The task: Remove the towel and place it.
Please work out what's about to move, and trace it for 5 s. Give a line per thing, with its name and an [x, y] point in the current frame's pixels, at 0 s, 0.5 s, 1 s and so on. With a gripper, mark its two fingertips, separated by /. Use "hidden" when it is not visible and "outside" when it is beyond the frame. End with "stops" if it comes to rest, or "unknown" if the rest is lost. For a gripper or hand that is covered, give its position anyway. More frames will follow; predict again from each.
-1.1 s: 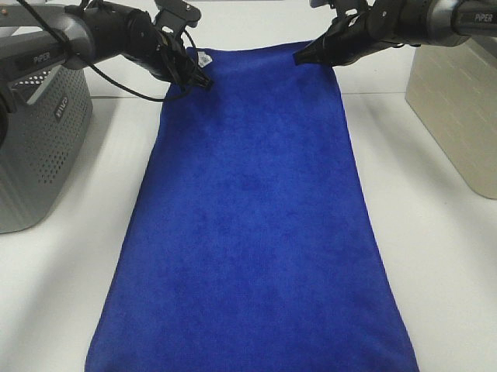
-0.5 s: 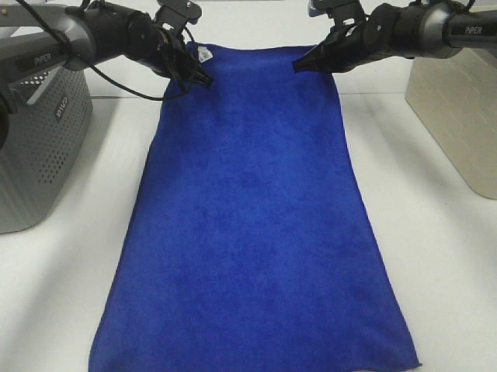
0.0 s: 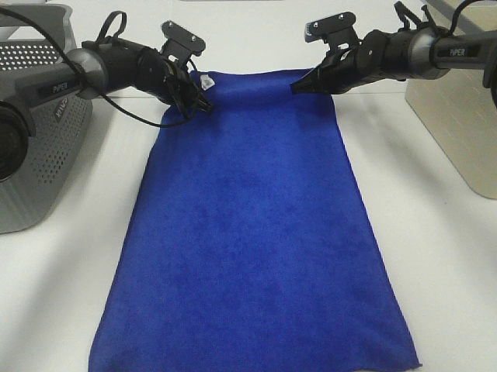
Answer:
left gripper: [205, 109]/[211, 106] [199, 107]/[205, 105] [192, 106]/[197, 102] [189, 107]/[195, 104] [189, 110]/[195, 107] [188, 113]/[196, 110] [177, 115]/[189, 107] [120, 75]/[157, 76] [67, 19]/[117, 27] outside outside
right gripper: [292, 85]/[294, 90] [292, 84]/[294, 89] [294, 81]/[297, 85] [298, 85]/[304, 92] [303, 93]/[313, 102] [306, 94]/[320, 105] [311, 82]/[345, 82] [325, 51]/[372, 54] [369, 14]/[426, 20] outside outside

